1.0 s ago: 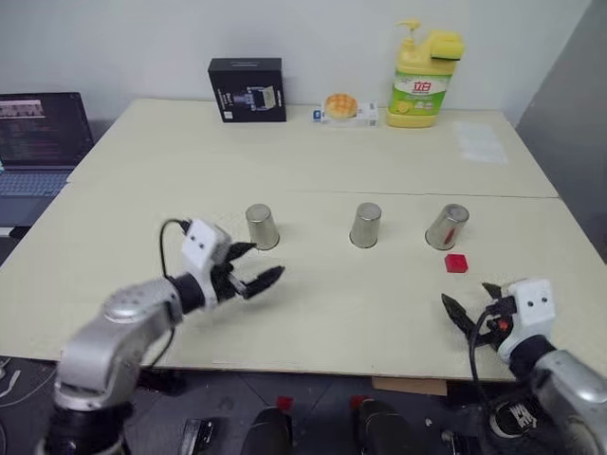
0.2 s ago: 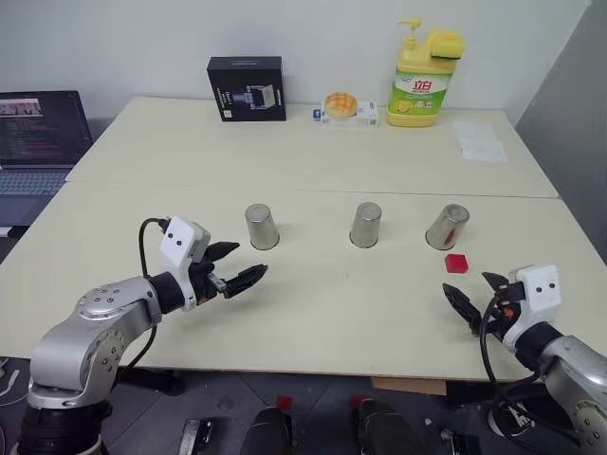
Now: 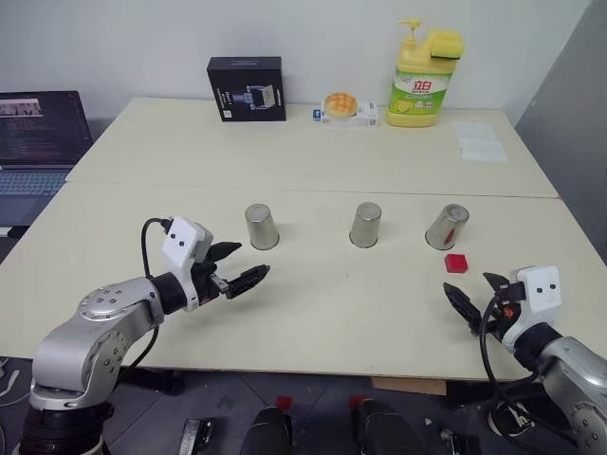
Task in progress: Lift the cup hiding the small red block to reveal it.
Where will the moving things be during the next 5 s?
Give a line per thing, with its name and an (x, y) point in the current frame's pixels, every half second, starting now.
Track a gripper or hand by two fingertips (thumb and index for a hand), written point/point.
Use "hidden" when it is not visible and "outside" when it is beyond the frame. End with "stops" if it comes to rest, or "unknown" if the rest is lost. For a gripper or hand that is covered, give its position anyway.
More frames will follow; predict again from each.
steel cup: (447, 227) (447, 227) (447, 227) (447, 227) (451, 233) (461, 249) (429, 246) (361, 227) stops
steel cup: (365, 225) (365, 225) (365, 225) (365, 225) (365, 225) (365, 225) (394, 227) (451, 231) stops
left gripper: (242, 245)/(270, 266) (246, 248)/(274, 271) (245, 252)/(272, 275) (244, 250)/(271, 273) (244, 250)/(271, 274) (243, 251)/(271, 275) (242, 251)/(270, 275) (242, 251)/(269, 274) (244, 252)/(271, 278) (257, 253)/(283, 289) (261, 261)/(286, 299)
right gripper: (443, 282)/(483, 273) (442, 282)/(482, 273) (441, 281)/(481, 272) (439, 281)/(479, 273) (438, 282)/(478, 274) (437, 280)/(477, 272) (435, 279)/(475, 270) (429, 277)/(469, 268) (419, 275)/(457, 264) (373, 261)/(405, 243) (343, 230)/(377, 217)
hand on the left: outside outside outside outside outside (487, 262)/(448, 257) (445, 255)/(412, 248) (380, 226)/(349, 216) (414, 190)/(369, 175) outside outside
hand on the right: outside outside outside outside outside (496, 168)/(474, 155) (431, 188)/(408, 193) (448, 206)/(434, 222) (461, 187)/(442, 181) outside outside

